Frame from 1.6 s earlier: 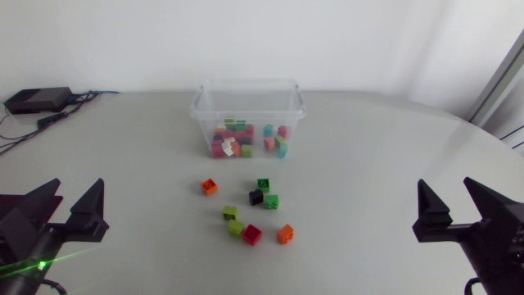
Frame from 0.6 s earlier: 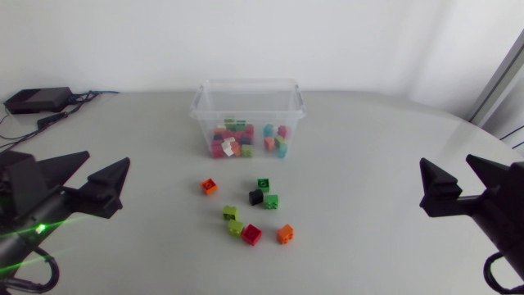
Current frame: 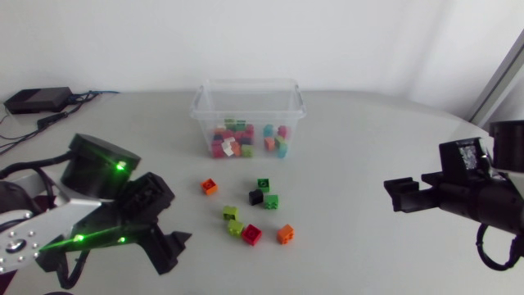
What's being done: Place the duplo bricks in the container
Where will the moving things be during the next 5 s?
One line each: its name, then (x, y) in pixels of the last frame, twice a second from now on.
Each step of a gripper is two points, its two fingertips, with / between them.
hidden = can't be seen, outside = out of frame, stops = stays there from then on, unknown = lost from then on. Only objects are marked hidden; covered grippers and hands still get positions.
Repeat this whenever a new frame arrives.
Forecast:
green duplo brick: hidden hidden hidden hidden hidden (210, 278) (206, 211) (205, 161) (211, 115) (218, 80) (240, 100)
orange duplo brick: (285, 234) (285, 234) (285, 234) (285, 234) (285, 234) (284, 234) (285, 234) hidden hidden (295, 158) (295, 129)
robot's left gripper: (170, 210)/(191, 243) (197, 268)/outside outside outside outside (209, 288)/outside (208, 209)/(212, 218) (204, 161)/(209, 167) (213, 116)/(220, 120) (219, 81)/(226, 84) (217, 62)/(236, 68)
robot's right gripper: (379, 188)/(419, 182) (346, 215)/(379, 199) (324, 224)/(353, 203) (307, 243)/(333, 218) (296, 246)/(320, 218) (281, 246)/(304, 220) (279, 247)/(299, 224) (282, 243)/(292, 232) (292, 189)/(302, 181) (291, 158)/(301, 152) (294, 148)/(304, 143)

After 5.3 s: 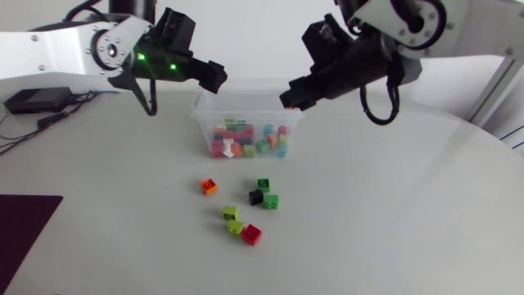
green duplo brick: (263, 147) (263, 147) (262, 144) (259, 134) stops
orange duplo brick: (292, 102) (280, 60) (264, 79) (271, 148) stops
orange duplo brick: (209, 187) (209, 187) (209, 187) (209, 187) (209, 187) (210, 188) (204, 148) (204, 99) (210, 79) (218, 76) (237, 119)
green duplo brick: (271, 202) (271, 202) (271, 202) (271, 202) (271, 202) (271, 202) (271, 202) (271, 202) (271, 202) (277, 197) (281, 142)
robot's left gripper: (200, 70)/(229, 82) (180, 142)/(201, 166) (184, 172)/(201, 194) (194, 179)/(211, 202) (201, 184)/(213, 200) (206, 190)/(212, 197) (201, 152)/(207, 160) (201, 106)/(210, 112) (207, 86)/(217, 91) (215, 82)/(225, 86) (214, 73)/(238, 83)
robot's right gripper: (288, 107)/(299, 102) (274, 64)/(286, 61) (258, 69)/(270, 65) (254, 80)/(284, 70) (277, 120)/(309, 107) (281, 178)/(304, 155) (278, 219)/(289, 190) (272, 218)/(280, 192) (268, 217)/(272, 202) (276, 209)/(279, 203) (280, 174)/(283, 167)

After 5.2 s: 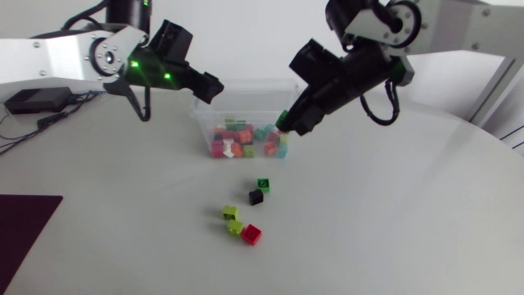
green duplo brick: (283, 120) (280, 82) (274, 72) (266, 80) (262, 110) (264, 138) (264, 138) hidden hidden hidden hidden
lime duplo brick: (230, 213) (230, 213) (230, 213) (230, 213) (230, 213) (230, 213) (225, 213) (212, 186) (200, 128) (206, 93) (218, 78)
red duplo brick: (251, 234) (251, 234) (251, 234) (251, 234) (251, 234) (251, 234) (251, 234) (252, 234) (252, 234) hidden (271, 197)
robot's left gripper: (200, 78)/(226, 92) (198, 146)/(212, 175) (212, 175)/(218, 207) (222, 195)/(222, 228) (226, 204)/(224, 237) (234, 207)/(231, 231) (229, 221)/(228, 229) (211, 182)/(211, 189) (200, 125)/(203, 131) (202, 83)/(207, 88) (218, 75)/(224, 80)
robot's right gripper: (279, 135)/(283, 129) (275, 76)/(282, 73) (267, 76)/(274, 73) (255, 78)/(262, 76) (248, 82)/(270, 74) (256, 123)/(281, 110) (255, 206)/(276, 182) (255, 246)/(271, 219) (247, 248)/(263, 221) (251, 243)/(257, 233) (263, 217)/(269, 208)

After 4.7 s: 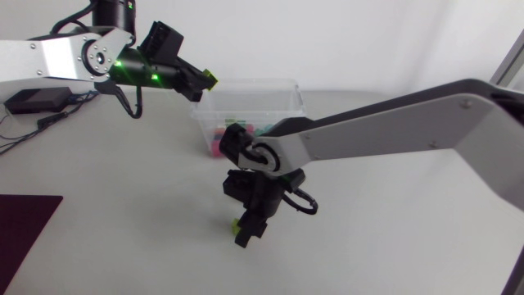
lime duplo brick: (209, 79) (224, 77) (217, 141) hidden hidden hidden hidden hidden (217, 141) stops
red duplo brick: hidden (271, 197) (284, 127) (278, 110) (272, 94) (267, 80) (271, 114) (274, 140) hidden hidden hidden
lime duplo brick: (239, 227) (239, 228) (239, 228) (239, 228) (239, 228) (239, 228) (231, 204) (225, 167) (225, 99) (223, 76) (226, 96)
robot's left gripper: (210, 81)/(215, 86) (222, 75)/(232, 82) (207, 83)/(228, 105) (228, 165)/(231, 201) (239, 214)/(231, 250) (244, 225)/(236, 254) (236, 241)/(233, 250) (227, 167)/(227, 175) (231, 92)/(235, 99) (225, 77)/(230, 81) (217, 72)/(235, 82)
robot's right gripper: (253, 237)/(259, 226) (270, 205)/(277, 196) (277, 135)/(286, 129) (270, 91)/(280, 87) (265, 80)/(275, 76) (261, 84)/(271, 81) (256, 90)/(280, 83) (271, 118)/(297, 107) (253, 177)/(277, 161) (249, 204)/(273, 187) (245, 208)/(268, 192)

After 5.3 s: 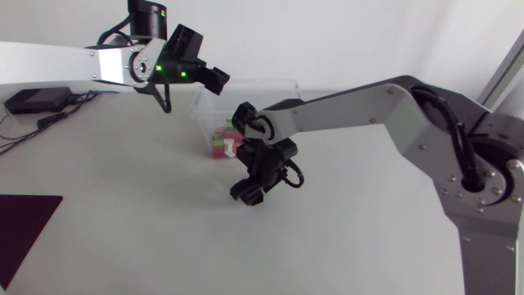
black duplo brick: (255, 197) (255, 197) (260, 187) (273, 157) (283, 124) (285, 107) (288, 98) (290, 88) (291, 87) (292, 75) (279, 67)
green duplo brick: hidden (263, 185) hidden (263, 182) (263, 182) (263, 182) (263, 182) (263, 182) (263, 182) (265, 184) (251, 187)
robot's left gripper: (207, 67)/(231, 81) (193, 71)/(221, 89) (188, 81)/(215, 103) (191, 108)/(213, 135) (228, 160)/(239, 193) (253, 164)/(261, 193) (261, 172)/(266, 198) (258, 172)/(262, 195) (257, 178)/(261, 198) (263, 186)/(264, 194) (247, 187)/(249, 196)
robot's right gripper: (247, 207)/(267, 194) (250, 204)/(259, 198) (255, 204)/(264, 198) (272, 164)/(283, 159) (279, 132)/(290, 129) (278, 115)/(289, 112) (281, 105)/(292, 103) (282, 95)/(293, 93) (283, 96)/(294, 95) (283, 82)/(294, 81) (271, 73)/(282, 72)

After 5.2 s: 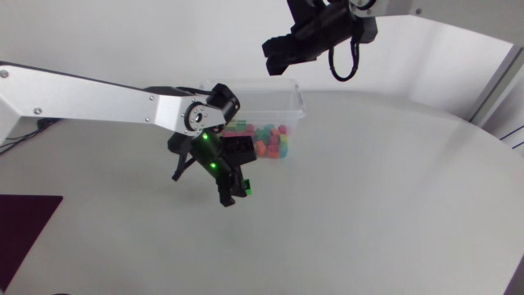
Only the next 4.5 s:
black duplo brick: (274, 63) (270, 126) (266, 129) stops
green duplo brick: (245, 188) (231, 164) (231, 104) (240, 116) (249, 129) (258, 141) stops
robot's left gripper: (242, 188)/(243, 199) (229, 166)/(231, 176) (229, 107)/(235, 115) (237, 64)/(245, 70) (234, 73)/(250, 84) (188, 59)/(214, 75) (131, 46)/(166, 64) (96, 66)/(137, 84) (80, 88)/(124, 107) (66, 115)/(113, 133)
robot's right gripper: (267, 70)/(277, 69) (258, 80)/(283, 76) (290, 87)/(320, 82) (318, 117)/(347, 109) (323, 119)/(354, 110) (356, 104)/(392, 93) (398, 105)/(443, 93) (424, 123)/(476, 109) (436, 142)/(493, 126) (433, 159)/(490, 142)

